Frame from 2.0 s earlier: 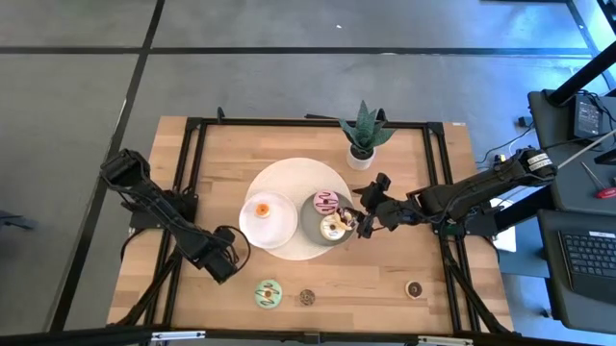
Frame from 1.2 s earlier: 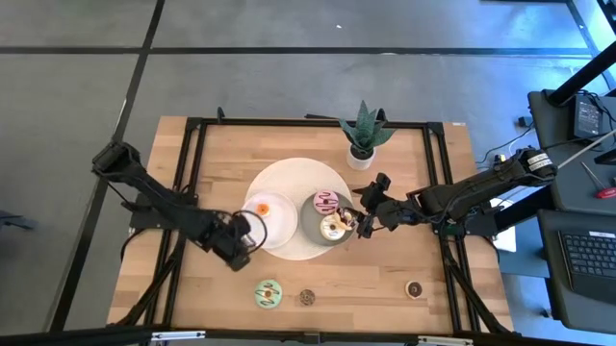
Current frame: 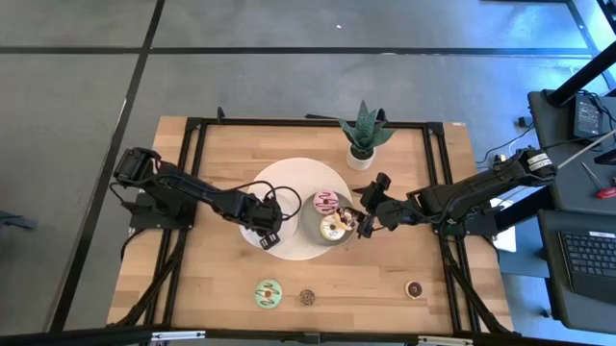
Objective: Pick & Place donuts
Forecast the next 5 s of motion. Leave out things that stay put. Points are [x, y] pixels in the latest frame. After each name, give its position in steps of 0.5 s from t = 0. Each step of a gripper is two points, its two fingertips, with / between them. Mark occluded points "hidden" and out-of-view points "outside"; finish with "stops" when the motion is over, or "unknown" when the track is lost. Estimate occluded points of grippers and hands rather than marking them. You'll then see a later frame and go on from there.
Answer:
robot's right gripper: [346, 207]/[353, 191] [346, 207]/[353, 191] [346, 207]/[353, 191] [340, 208]/[346, 192] [309, 221]/[313, 204] [284, 229]/[286, 212] [273, 236]/[274, 220] stops

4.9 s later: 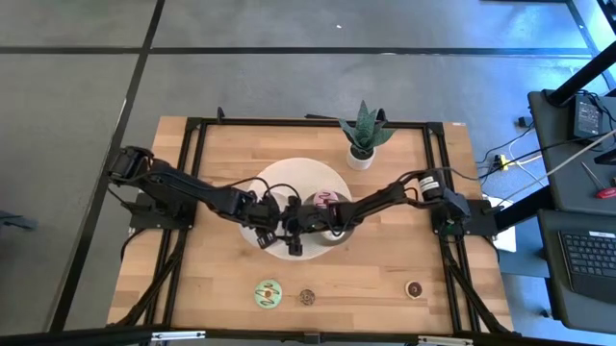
green iced donut: [268, 293] [268, 293] [268, 293] [268, 293] [268, 293] [268, 292] [269, 290] [270, 289] [294, 253] [311, 229] [315, 222]
robot's left gripper: [268, 220]/[271, 226] [269, 228]/[270, 235] [266, 262]/[266, 269] [274, 272]/[271, 284] [270, 276]/[265, 291] [271, 278]/[268, 289] [271, 282]/[268, 291] [273, 283]/[272, 285] [296, 233]/[295, 234] [312, 217]/[312, 217] [317, 217]/[316, 218]
robot's right gripper: [273, 236]/[273, 220] [305, 230]/[304, 213] [316, 222]/[317, 204] [317, 222]/[319, 205] [320, 221]/[321, 203] [320, 220]/[321, 203] [320, 220]/[321, 203] [320, 220]/[321, 203] [330, 208]/[333, 189] [346, 211]/[351, 193] [344, 204]/[350, 187]

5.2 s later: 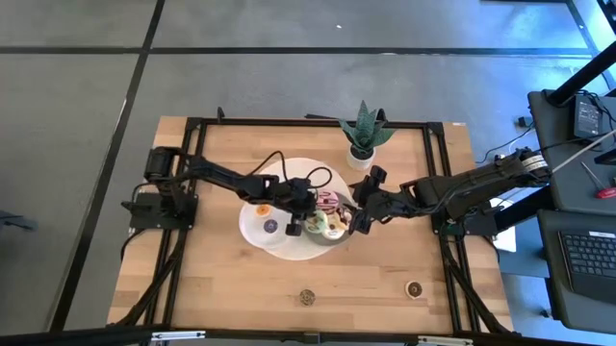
small brown sprinkled pastry: [307, 297] [307, 297] [307, 297] [307, 297] [307, 297] [307, 297] [307, 297] [307, 297] [307, 297] [307, 297] [300, 285]
robot's left gripper: [316, 214]/[316, 215] [317, 212]/[316, 215] [317, 204]/[316, 213] [316, 202]/[316, 213] [312, 229]/[310, 239] [312, 261]/[306, 273] [316, 282]/[311, 293] [310, 287]/[306, 298] [310, 287]/[307, 298] [309, 289]/[307, 296] [308, 292]/[308, 294]
robot's right gripper: [343, 204]/[349, 187] [343, 204]/[349, 187] [343, 204]/[349, 187] [343, 204]/[349, 187] [343, 204]/[349, 187] [342, 204]/[348, 187] [343, 207]/[349, 190] [337, 209]/[342, 192] [337, 215]/[340, 197] stops

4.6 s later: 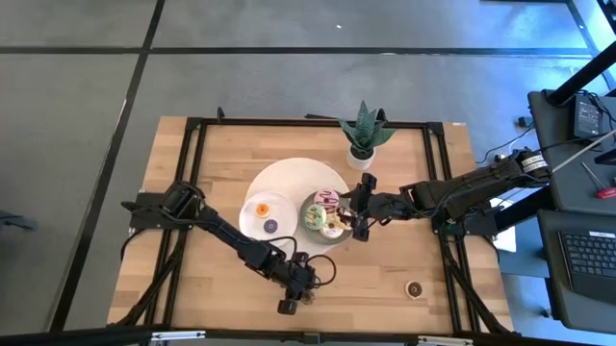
small brown sprinkled pastry: [307, 297] [297, 281] [281, 256] [262, 230] stops
robot's left gripper: [309, 290]/[307, 296] [308, 289]/[307, 290] [282, 252]/[282, 252] [261, 224]/[261, 225] [255, 222]/[255, 223] [257, 220]/[257, 220] [259, 220]/[259, 222] [258, 220]/[259, 223] [257, 222]/[259, 228] [258, 219]/[260, 225] [282, 206]/[283, 213]
robot's right gripper: [337, 215]/[341, 197] [339, 218]/[341, 200] [340, 223]/[342, 205] [339, 214]/[343, 196] [338, 205]/[343, 188] [338, 204]/[343, 187] [338, 204]/[343, 187] [338, 204]/[343, 187] [338, 204]/[343, 187] [336, 203]/[341, 185] [364, 242]/[368, 226]

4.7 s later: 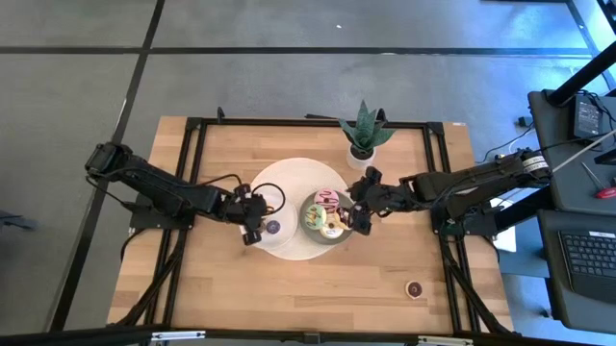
chocolate pastry with cream rim: [414, 289] [414, 289] [414, 289] [414, 289] hidden hidden hidden hidden hidden hidden [294, 182]
robot's left gripper: [263, 213]/[264, 219] [292, 211]/[292, 218] [297, 207]/[297, 214] [297, 206]/[297, 213] [299, 201]/[299, 208] [302, 196]/[302, 204] [301, 197]/[301, 204] [290, 195]/[290, 202] [285, 194]/[285, 201] [286, 194]/[286, 202] [295, 194]/[295, 201]
robot's right gripper: [340, 208]/[345, 190] [379, 260]/[386, 245] [412, 276]/[424, 265] [417, 286]/[429, 274] [416, 289]/[427, 279] [419, 288]/[423, 284] [415, 287]/[416, 286] [387, 267]/[388, 266] [331, 223]/[332, 221] [306, 178]/[307, 176] [296, 180]/[297, 178]

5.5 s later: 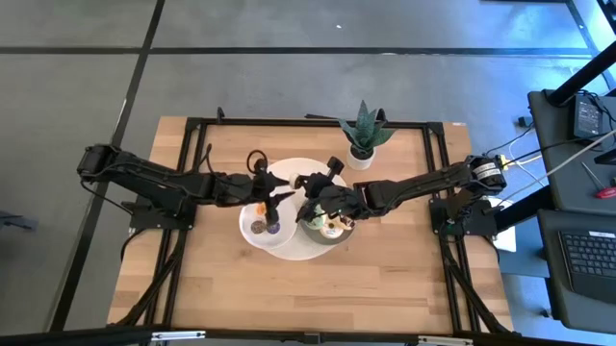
chocolate pastry with cream rim: [295, 181] [295, 181] [295, 184] [295, 184] [292, 189] [289, 199] [285, 209] [284, 213] [279, 214] stops
robot's left gripper: [293, 185]/[295, 192] [292, 182]/[295, 195] [293, 180]/[297, 192] [294, 184]/[296, 188] [294, 186]/[295, 186] [292, 194]/[292, 194] [282, 212]/[282, 212] [281, 217]/[281, 217] stops
robot's right gripper: [299, 178]/[300, 177] [299, 178]/[300, 176] [298, 180]/[299, 178] [298, 180]/[299, 178] [296, 183]/[298, 179] [322, 201]/[327, 189] [351, 216]/[357, 205] stops

